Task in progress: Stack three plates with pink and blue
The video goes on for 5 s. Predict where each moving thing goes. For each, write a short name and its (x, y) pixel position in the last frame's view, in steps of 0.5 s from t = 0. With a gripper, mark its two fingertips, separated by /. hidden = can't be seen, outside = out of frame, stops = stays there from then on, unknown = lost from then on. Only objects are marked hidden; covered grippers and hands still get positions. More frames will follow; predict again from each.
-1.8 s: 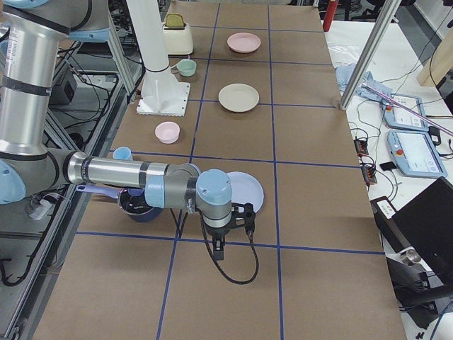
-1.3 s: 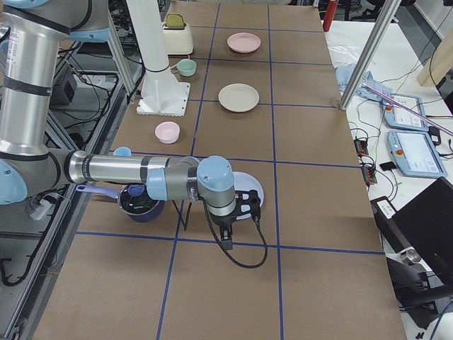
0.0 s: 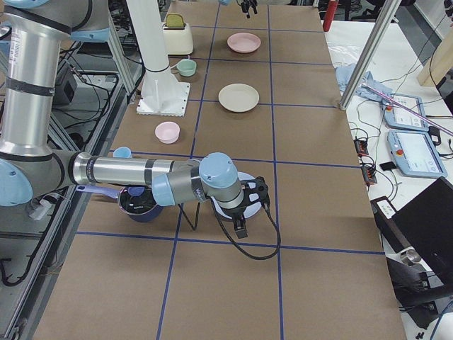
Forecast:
pink plate: (243, 42) (243, 42) (243, 42) (242, 43) (241, 45) (247, 48) (245, 68) (241, 91) (240, 94) stops
robot's left gripper: (257, 21)/(250, 25) (253, 33)/(248, 36) (250, 39)/(247, 42) (249, 43)/(248, 43) (249, 42)/(249, 43) (254, 42)/(254, 42) (251, 63)/(251, 63) (246, 85)/(246, 85) (246, 86)/(246, 86) (246, 83)/(245, 84) (246, 77)/(244, 80)

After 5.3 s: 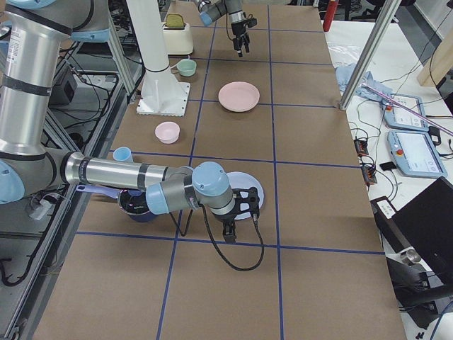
light blue plate: (238, 195) (238, 195) (238, 195) (238, 195) (242, 184) (248, 165) (253, 145) (252, 117) (247, 98) (241, 93) (239, 94)
robot's left gripper: (249, 57)/(242, 61) (249, 45)/(242, 49) (250, 44)/(242, 48) (250, 44)/(242, 48) (250, 43)/(242, 47) (255, 32)/(248, 36) (266, 2)/(257, 9) outside/(251, 3) stops
robot's right gripper: (233, 211)/(234, 237) (232, 215)/(230, 237) (231, 208)/(230, 228) (229, 216)/(229, 225) (234, 214)/(234, 216) (242, 198)/(242, 199) (252, 167)/(252, 168) (250, 133)/(250, 134) (243, 108)/(243, 109) (237, 103)/(237, 103) (240, 97)/(238, 104)

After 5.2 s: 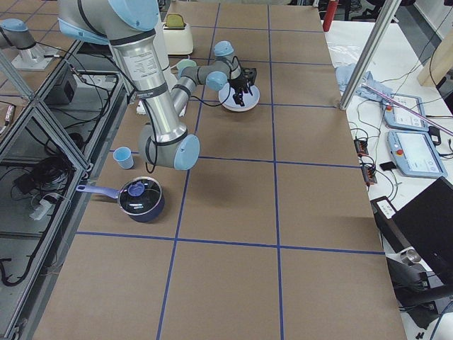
robot's left gripper: outside/(250, 3) (255, 1)/(249, 6) (250, 4)/(246, 9) outside/(245, 2) stops
robot's right gripper: (246, 95)/(243, 106) (271, 110)/(271, 124) (287, 160)/(294, 179) (273, 222)/(284, 247) (245, 248)/(251, 276) (250, 230)/(253, 256) (242, 229)/(244, 254) (238, 232)/(240, 258) stops

